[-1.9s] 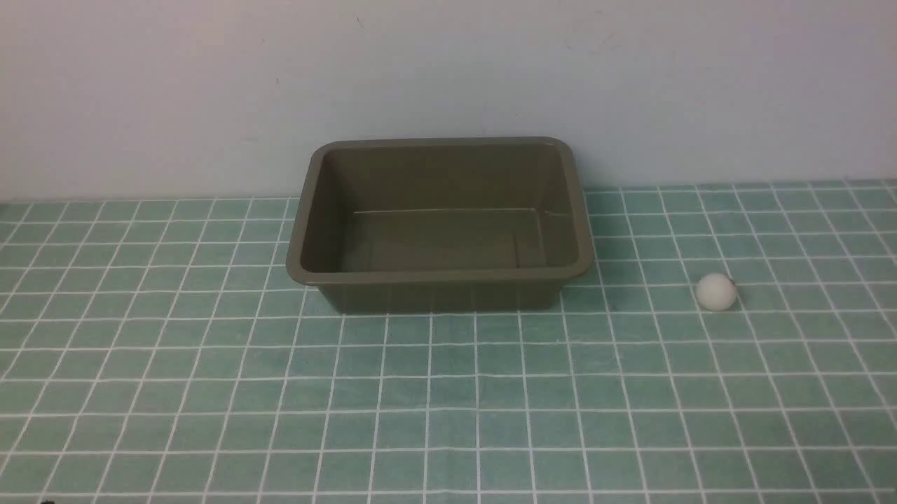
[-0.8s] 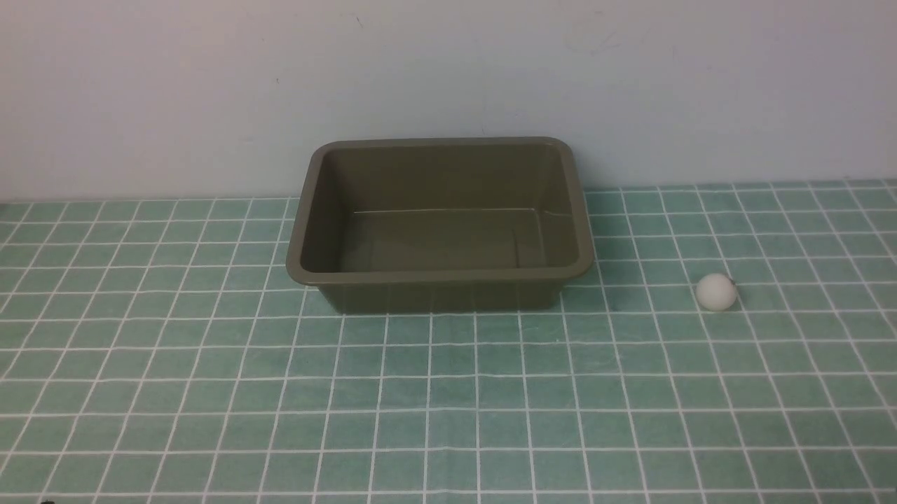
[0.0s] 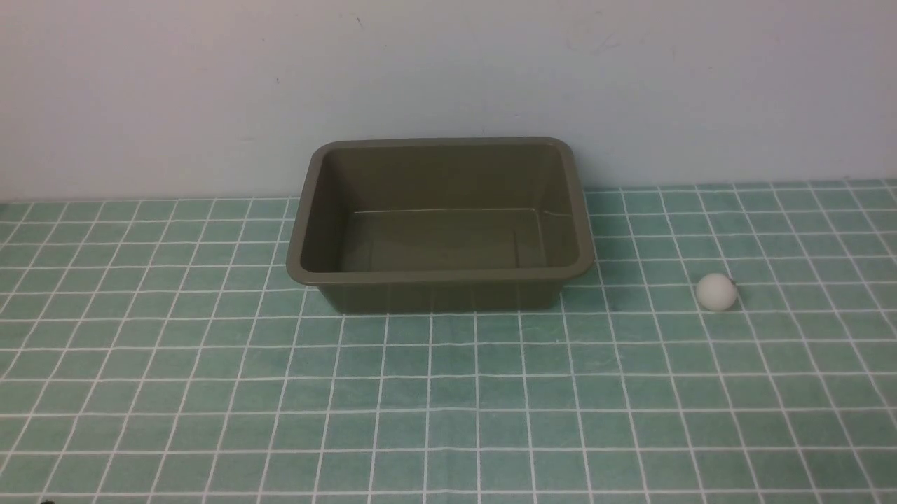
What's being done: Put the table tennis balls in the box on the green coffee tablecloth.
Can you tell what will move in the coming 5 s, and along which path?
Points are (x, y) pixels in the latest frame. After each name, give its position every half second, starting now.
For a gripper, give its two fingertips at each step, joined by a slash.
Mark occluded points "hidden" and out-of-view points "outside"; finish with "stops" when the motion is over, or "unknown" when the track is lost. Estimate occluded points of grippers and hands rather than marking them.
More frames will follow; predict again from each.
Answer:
robot's right gripper: outside outside outside outside outside outside outside (765, 158)/(813, 154) (732, 242)/(775, 238) (714, 243)/(754, 240) (704, 273)/(743, 272)

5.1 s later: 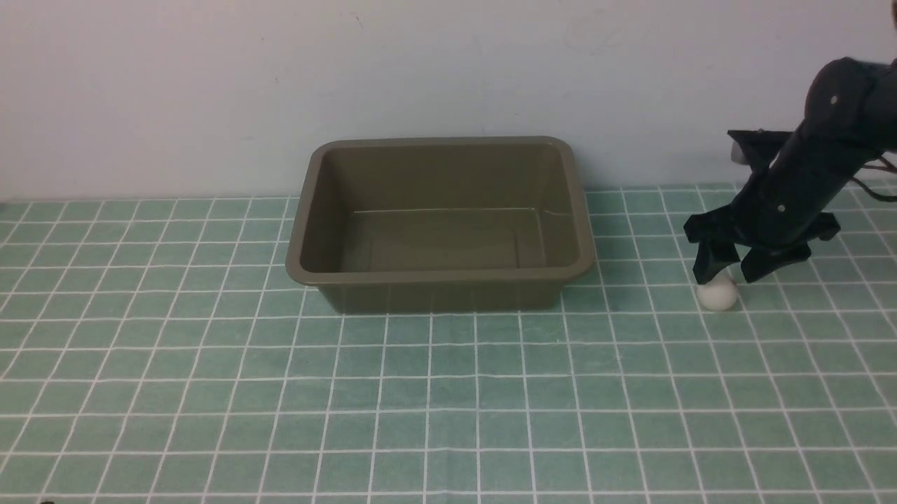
white table tennis ball: (716, 293) (719, 293) (720, 253) (648, 198) (528, 151) (523, 216) (523, 225) (493, 244) (447, 256) (404, 247) (392, 252)
robot's right gripper: (703, 277)/(742, 276) (700, 295)/(737, 294) (702, 286)/(734, 286) (616, 106)/(647, 107) (507, 170)/(538, 159) (505, 222)/(535, 211) (506, 234)/(535, 223) (490, 235)/(527, 221) (496, 221)/(535, 205) (687, 4)/outside outside

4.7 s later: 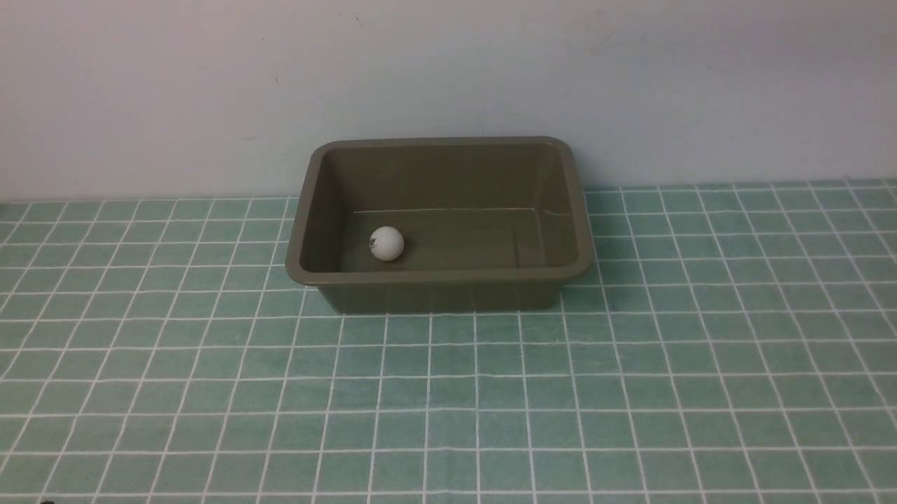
white table tennis ball: (387, 244) (396, 257) (405, 270) (421, 279) (429, 284) (410, 284) (392, 285) (390, 285) (401, 283) stops

